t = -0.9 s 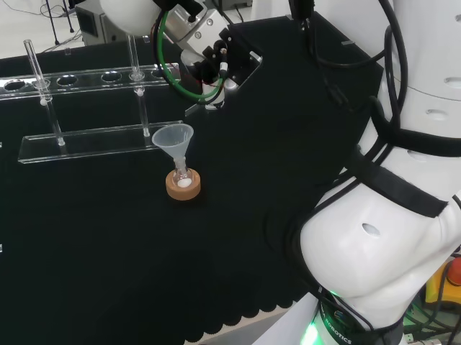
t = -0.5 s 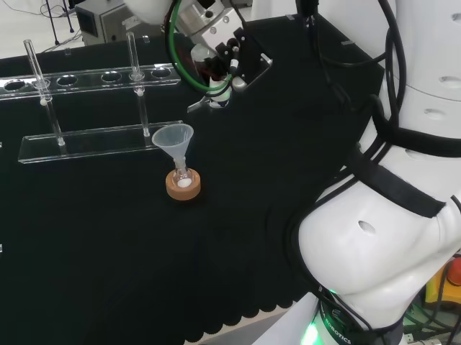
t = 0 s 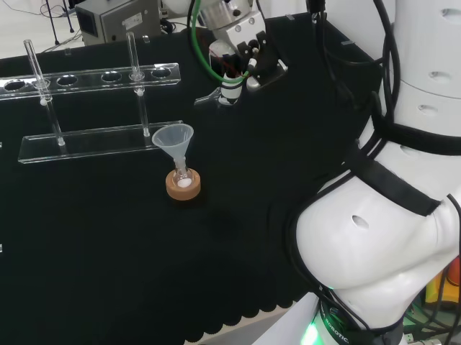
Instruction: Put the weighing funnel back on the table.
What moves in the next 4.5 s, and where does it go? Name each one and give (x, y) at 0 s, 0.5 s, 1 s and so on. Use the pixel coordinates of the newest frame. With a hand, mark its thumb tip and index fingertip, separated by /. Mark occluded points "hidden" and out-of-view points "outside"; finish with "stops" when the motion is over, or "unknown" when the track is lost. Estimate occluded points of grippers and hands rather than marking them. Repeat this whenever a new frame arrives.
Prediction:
clear glass weighing funnel: (216, 97) (223, 105) (224, 117) (224, 124) (227, 130) (228, 138) (226, 143) stops
five-fingered robot hand: (226, 101)/(223, 95) (231, 110)/(229, 102) (233, 121)/(231, 114) (231, 129)/(231, 120) (234, 135)/(234, 127) (235, 143)/(236, 134) (233, 149)/(234, 139) (231, 148)/(233, 141) (231, 145)/(234, 140) (231, 142)/(235, 140)

